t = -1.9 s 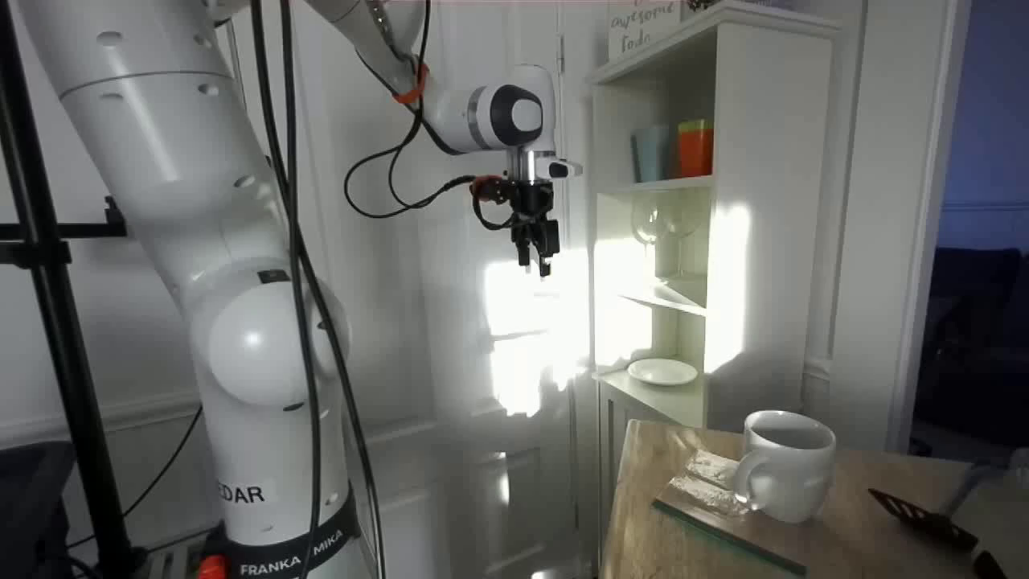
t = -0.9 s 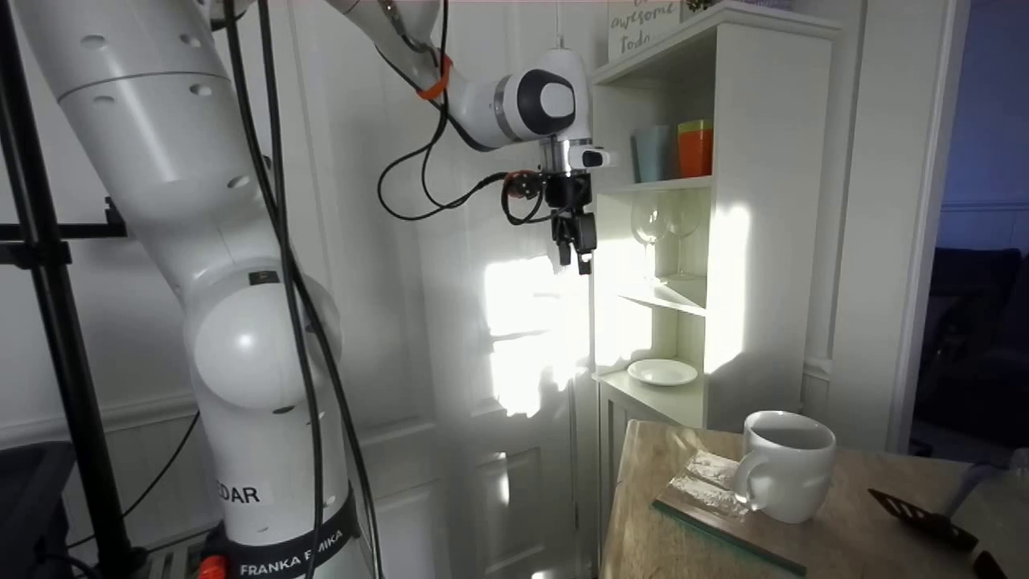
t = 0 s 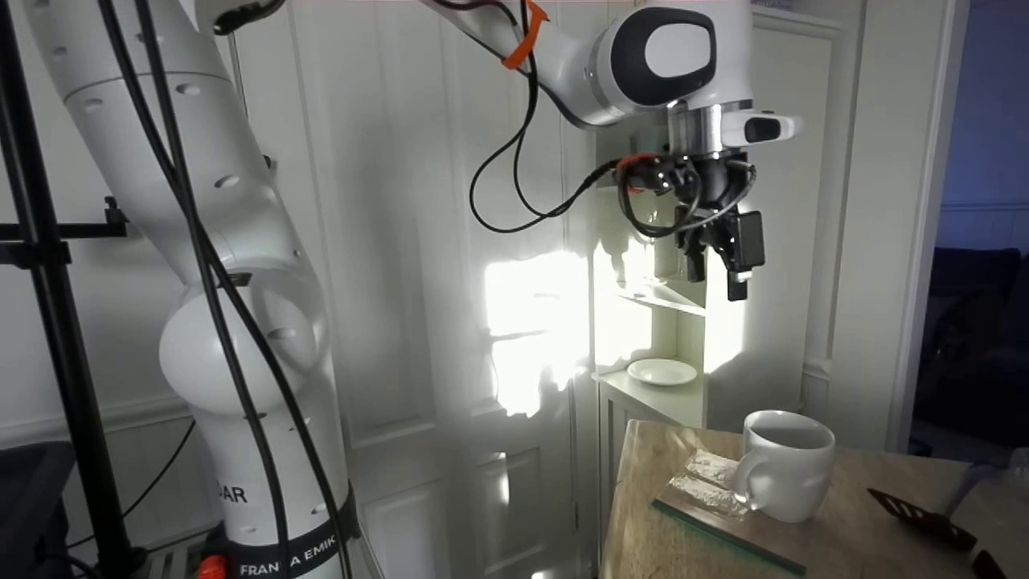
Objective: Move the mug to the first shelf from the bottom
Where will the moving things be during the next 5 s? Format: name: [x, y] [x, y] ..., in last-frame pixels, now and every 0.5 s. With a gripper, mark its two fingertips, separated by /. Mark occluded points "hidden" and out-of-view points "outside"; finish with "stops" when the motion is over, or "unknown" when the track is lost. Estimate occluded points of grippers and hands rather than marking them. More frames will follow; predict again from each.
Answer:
white ceramic mug: [785, 465] [785, 465] [785, 465] [785, 465] [785, 465] [785, 465] [785, 465] [788, 467] [789, 468] [766, 443] [676, 394]
gripper: [738, 300]/[701, 283] [824, 394]/[769, 361] [837, 409]/[780, 374] [842, 425]/[784, 388] [860, 460]/[798, 418] [839, 472]/[798, 441] [821, 462]/[802, 447] [824, 467]/[814, 459] [821, 474]/[815, 469] [800, 452]/[794, 447] [694, 389]/[692, 385]

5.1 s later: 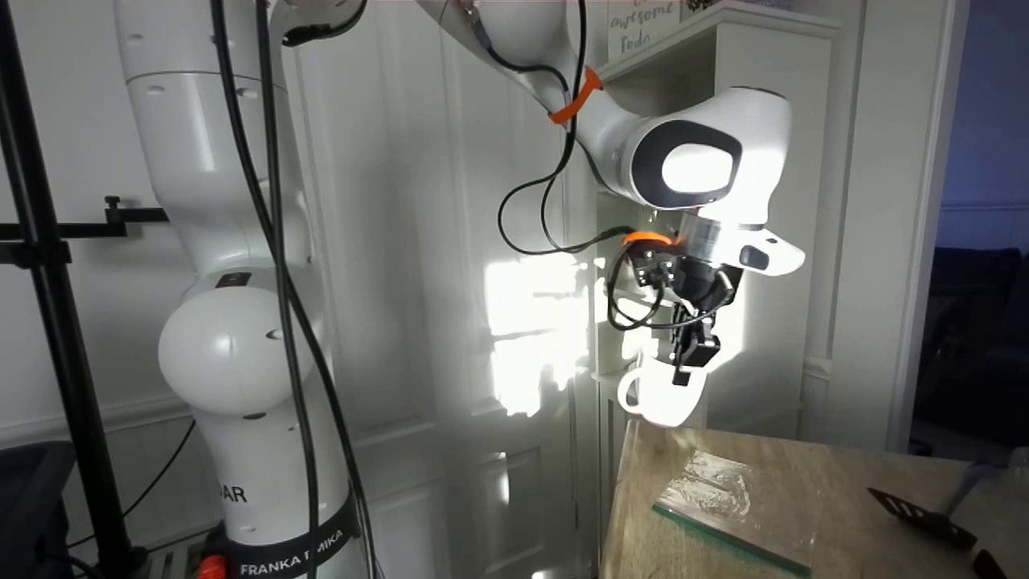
white ceramic mug: [664, 388] [615, 380] [605, 380] [603, 380] [587, 384] [595, 376] [623, 371] [645, 370] [659, 374] [666, 376] [670, 378]
gripper: [682, 385]/[680, 382] [619, 378]/[619, 375] [608, 384]/[609, 381] [608, 384]/[609, 381] [588, 385]/[589, 383] [591, 374]/[593, 372] [606, 367]/[609, 365] [630, 366]/[633, 363] [639, 372]/[643, 369] [648, 377]/[651, 374] [654, 380]/[657, 378]

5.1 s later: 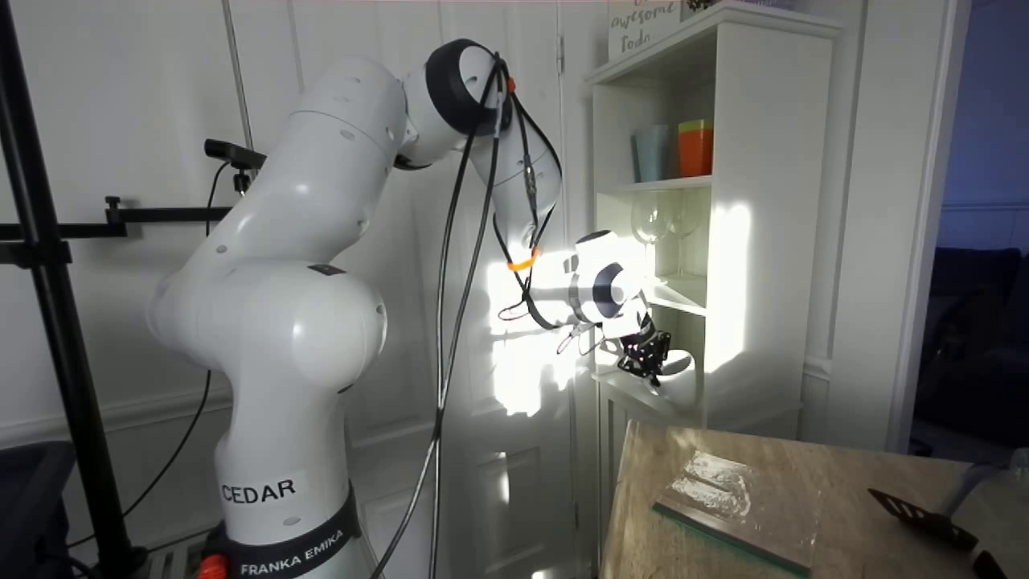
white ceramic mug: [670, 378] [675, 379] [677, 378] [677, 379] [677, 379] [679, 380] [682, 380] [689, 383] stops
gripper: [656, 381]/[658, 378] [661, 383]/[664, 381] [664, 380]/[667, 378] [669, 378]/[671, 376] [663, 382]/[666, 380] [664, 382]/[669, 378] [665, 377]/[675, 368] [670, 375]/[675, 370] [672, 375]/[680, 368] [672, 374]/[684, 362] [664, 369]/[678, 351]

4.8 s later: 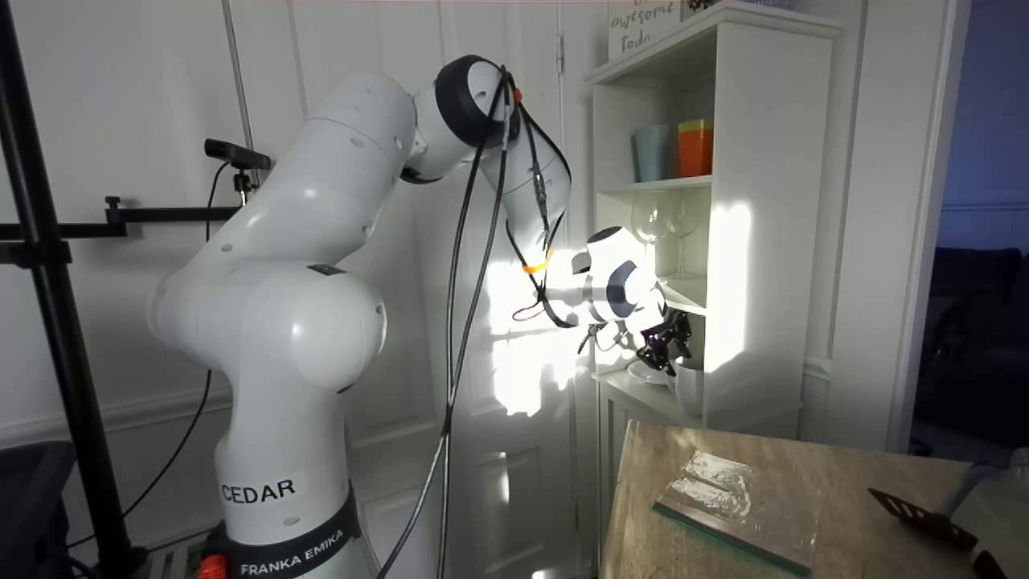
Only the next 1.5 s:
gripper: [671, 371]/[685, 354] [652, 371]/[665, 351] [620, 372]/[634, 348] [566, 353]/[593, 334]

